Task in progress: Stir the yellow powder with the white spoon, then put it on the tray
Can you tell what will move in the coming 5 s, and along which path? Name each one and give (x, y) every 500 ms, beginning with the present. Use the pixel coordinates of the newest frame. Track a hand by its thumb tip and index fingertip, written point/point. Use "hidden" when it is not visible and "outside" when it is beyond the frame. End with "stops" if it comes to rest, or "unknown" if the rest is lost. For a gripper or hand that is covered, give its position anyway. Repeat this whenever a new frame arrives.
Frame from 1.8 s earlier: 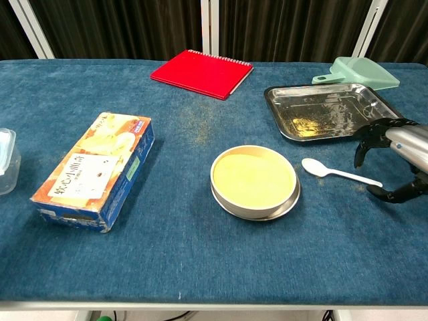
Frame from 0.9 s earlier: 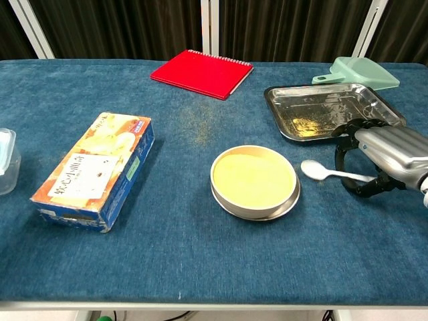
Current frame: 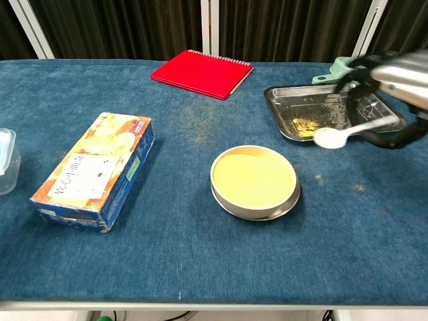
white plastic spoon: (350, 132) (292, 156) (257, 169) (256, 168) (256, 168) (254, 167) (266, 146) (264, 140) (253, 150) (254, 157) (262, 142)
five-fingered robot hand: (361, 132)/(355, 124) (306, 152)/(298, 145) (274, 165)/(263, 154) (274, 165)/(261, 153) (269, 165)/(261, 158) (266, 162)/(260, 156) (274, 136)/(268, 132) (268, 128)/(261, 125) (257, 139)/(249, 136) (261, 146)/(253, 142) (274, 136)/(267, 131)

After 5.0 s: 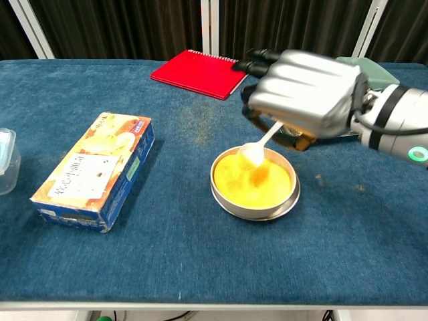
white plastic spoon: (262, 142) (272, 130) (254, 139) (249, 150) (263, 146) (267, 135) (255, 129) (249, 124) (249, 120) (249, 124) (244, 120)
five-fingered robot hand: (274, 136)/(267, 131) (282, 116)/(274, 114) (260, 128)/(252, 125) (257, 139)/(249, 136) (274, 137)/(267, 133) (278, 125)/(271, 121) (262, 119)/(254, 116) (254, 120)/(245, 116) (255, 116)/(246, 113) (254, 120)/(245, 117) (249, 116)/(240, 113)

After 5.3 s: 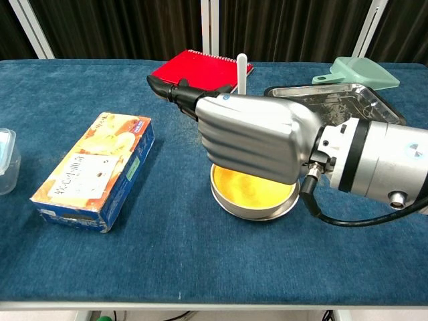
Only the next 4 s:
white plastic spoon: (241, 117) (245, 116) (247, 114) (252, 110) (269, 101) (297, 101) (327, 107) (333, 116) (335, 119)
five-fingered robot hand: (245, 114)/(237, 110) (250, 111)/(242, 107) (253, 109)/(244, 105) (260, 103)/(251, 100) (279, 91)/(271, 87) (310, 93)/(303, 88) (344, 104)/(339, 97) (355, 109)/(339, 86) outside

